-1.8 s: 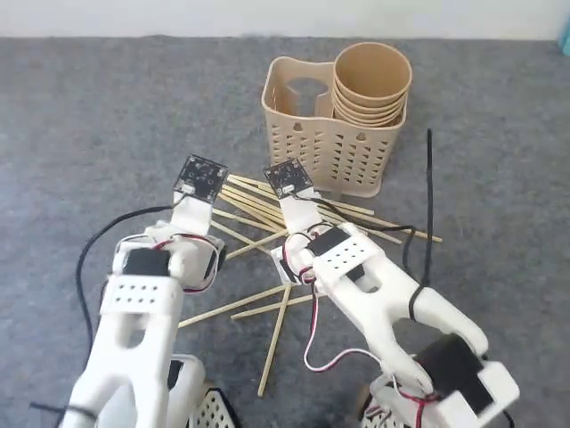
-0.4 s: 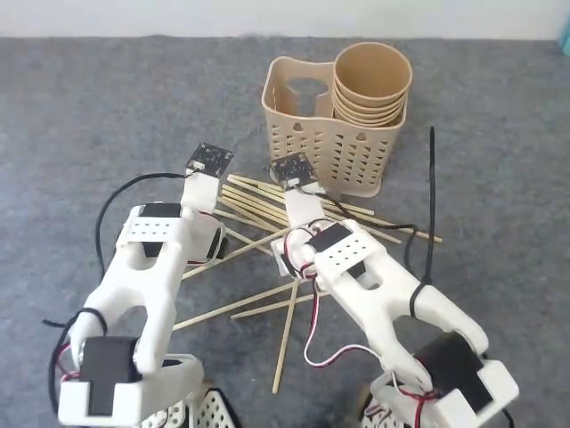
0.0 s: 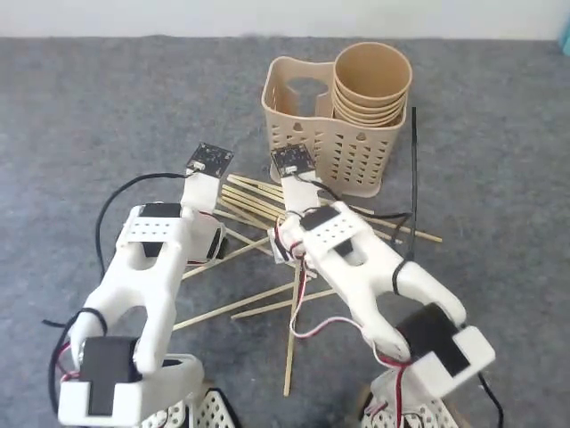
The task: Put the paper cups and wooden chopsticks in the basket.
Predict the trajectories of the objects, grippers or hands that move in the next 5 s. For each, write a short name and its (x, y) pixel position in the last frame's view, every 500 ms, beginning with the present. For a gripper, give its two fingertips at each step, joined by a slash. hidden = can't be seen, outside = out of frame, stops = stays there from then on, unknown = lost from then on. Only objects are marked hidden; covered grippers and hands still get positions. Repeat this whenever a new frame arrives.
wooden chopstick: (294, 310) (307, 311) (322, 294) (360, 269) (371, 266) stops
wooden chopstick: (226, 257) (226, 257) (226, 257) (229, 255) (230, 255) (232, 254) (232, 252) hidden hidden (195, 81) (264, 51)
left gripper: (191, 246)/(214, 253) (191, 246)/(214, 253) (191, 246)/(214, 253) (208, 228)/(231, 241) (252, 228)/(270, 245) (259, 231)/(271, 243) (264, 231)/(268, 235) (259, 215)/(264, 220) (212, 126)/(217, 126) (171, 20)/(179, 19) (241, 0)/(252, 0)
right gripper: (295, 262)/(302, 259) (295, 260)/(302, 258) (305, 243)/(313, 241) (362, 202)/(370, 201) (378, 197)/(387, 197) stops

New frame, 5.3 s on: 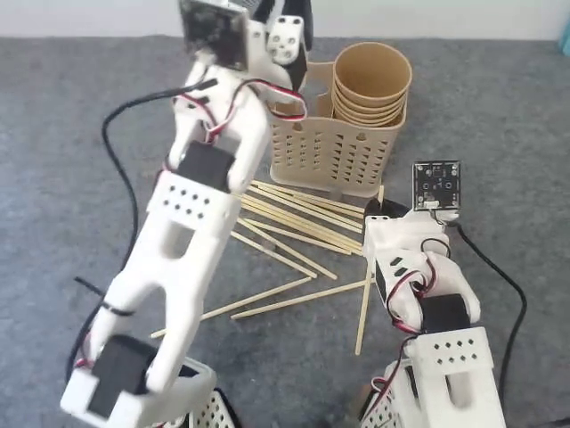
wooden chopstick: (370, 269) (380, 229) (391, 190) (388, 145) (338, 74) (316, 45) (309, 85) (299, 95) stops
wooden chopstick: (292, 64) (295, 83) (297, 102) (299, 118) (299, 118) (299, 117) (297, 115) stops
left gripper: (285, 0)/(298, 0) (229, 58)/(252, 53) (174, 115)/(205, 106) (132, 167)/(169, 154) (145, 182)/(179, 171) (151, 180)/(185, 170) (154, 180)/(188, 171) (151, 188)/(185, 178) (125, 202)/(158, 186) (91, 212)/(119, 193) (71, 217)/(95, 197)
right gripper: (375, 199)/(384, 199) (391, 159)/(401, 159) (406, 120)/(418, 119) (406, 66)/(419, 66) (348, 0)/(359, 0) (313, 0)/(326, 0) (316, 2)/(343, 0) (317, 95)/(348, 87) (300, 220)/(326, 205) (285, 282)/(305, 262) (278, 303)/(291, 281)

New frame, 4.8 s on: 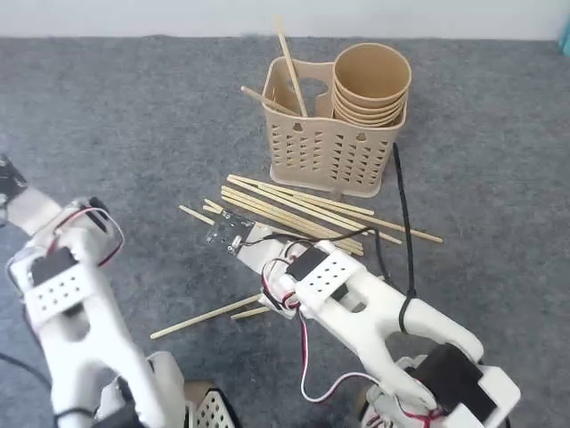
wooden chopstick: (232, 307) (232, 307) (232, 300) (229, 270) (248, 154) (290, 82) (309, 71) (308, 91) (298, 102) stops
wooden chopstick: (311, 297) (311, 297) (314, 307) (316, 315) stops
left gripper: (71, 217)/(96, 198) (71, 217)/(94, 196) (71, 217)/(94, 196) (71, 217)/(94, 196) (76, 215)/(100, 195) (101, 212)/(128, 197) (139, 212)/(171, 204) (162, 214)/(194, 209) (196, 236)/(227, 240) (245, 283)/(269, 301) (270, 306)/(288, 332)
right gripper: (279, 300)/(296, 279) (276, 308)/(285, 284) (274, 305)/(279, 291) (267, 281)/(271, 276) (268, 170)/(275, 166) (286, 83)/(296, 79) (300, 49)/(312, 45) (310, 52)/(327, 48) (335, 107)/(358, 103) (414, 181)/(441, 182) (464, 230)/(490, 240)

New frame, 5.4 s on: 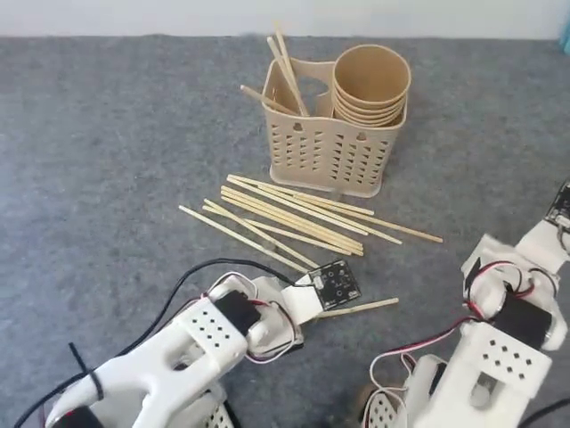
wooden chopstick: (316, 315) (316, 315) (316, 315) (316, 315) (316, 315) (316, 314) (317, 309) (315, 306) hidden hidden (140, 196)
left gripper: (276, 308)/(291, 334) (285, 312)/(296, 339) (296, 306)/(307, 333) (304, 304)/(315, 331) (312, 303)/(323, 329) (319, 302)/(330, 328) (322, 302)/(333, 325) (331, 299)/(335, 307) (317, 288)/(320, 293) (234, 241)/(239, 242) (134, 185)/(143, 181)
right gripper: (476, 259)/(499, 275) (475, 260)/(497, 276) (472, 263)/(494, 279) outside outside outside outside outside outside outside (399, 253)/(429, 251)

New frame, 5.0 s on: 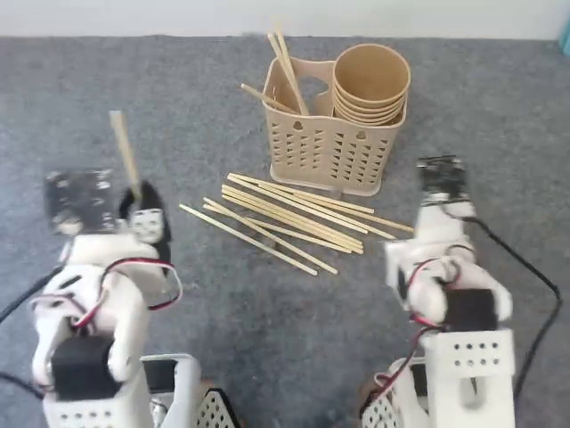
wooden chopstick: (140, 196) (49, 217) (38, 219) (28, 221) (21, 223) (39, 218) (87, 209) (142, 212) (156, 214) (151, 209) (151, 209)
wooden chopstick: (270, 235) (270, 235) (270, 235) (270, 235) (270, 239) (271, 242) (273, 215) (279, 111) (289, 49) (300, 82) (301, 85)
wooden chopstick: (277, 230) (277, 230) (277, 230) (276, 229) (273, 233) (268, 238) stops
left gripper: (134, 185)/(143, 181) (39, 210)/(45, 202) (24, 211)/(29, 204) (9, 212)/(13, 206) (0, 212)/(3, 207) (20, 207)/(23, 202) (73, 198)/(79, 194) (133, 200)/(140, 194) (145, 194)/(153, 190) (141, 192)/(149, 186) (141, 192)/(149, 186)
right gripper: (399, 253)/(429, 251) (315, 230)/(342, 219) (292, 234)/(315, 221) (268, 238)/(288, 223) (256, 239)/(269, 227) (262, 237)/(267, 233) (267, 215)/(274, 211) (273, 105)/(283, 101) (278, 13)/(288, 11) (299, 22)/(326, 14) (333, 87)/(365, 87)

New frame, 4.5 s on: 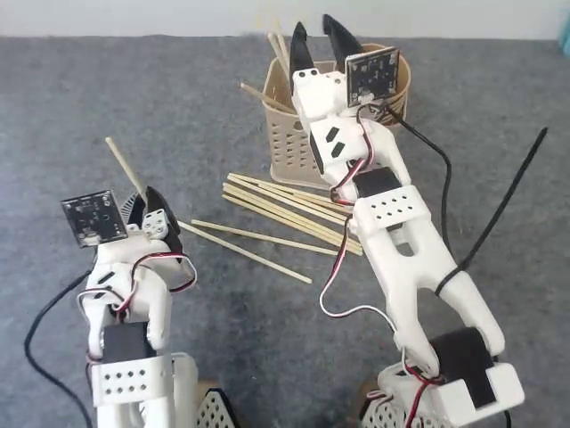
wooden chopstick: (151, 209) (151, 209) (144, 177) (196, 88) (267, 21) (291, 39) (305, 59) (313, 81) (320, 98) stops
wooden chopstick: (240, 250) (240, 250) (240, 250) (240, 250) (240, 250) (240, 250) (240, 250) (240, 250) (238, 252) (225, 262) (213, 272)
left gripper: (141, 192)/(149, 186) (141, 192)/(149, 186) (133, 161)/(142, 155) (185, 62)/(196, 57) (260, 0)/(270, 0) (289, 2)/(300, 1) (266, 48)/(281, 43) (210, 124)/(230, 112) (166, 188)/(189, 171) (172, 205)/(188, 193) (178, 222)/(187, 216)
right gripper: (299, 22)/(326, 14) (333, 87)/(365, 87) (366, 191)/(378, 190) (378, 220)/(387, 219) stops

